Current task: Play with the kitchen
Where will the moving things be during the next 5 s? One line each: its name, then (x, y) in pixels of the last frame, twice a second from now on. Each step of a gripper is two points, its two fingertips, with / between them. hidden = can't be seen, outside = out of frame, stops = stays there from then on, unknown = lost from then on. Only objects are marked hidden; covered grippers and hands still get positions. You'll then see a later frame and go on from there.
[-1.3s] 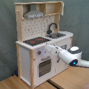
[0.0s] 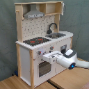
gripper: (43, 54)/(49, 51) (40, 54)/(46, 51) (37, 54)/(42, 52) (36, 54)/(41, 52) (38, 53)/(38, 53) stops

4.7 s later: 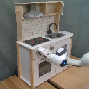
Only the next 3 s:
gripper: (39, 52)/(39, 52) (39, 53)/(39, 53) (39, 53)/(39, 53) (38, 51)/(39, 55) (38, 53)/(40, 59) (40, 52)/(42, 57) (41, 51)/(44, 55)

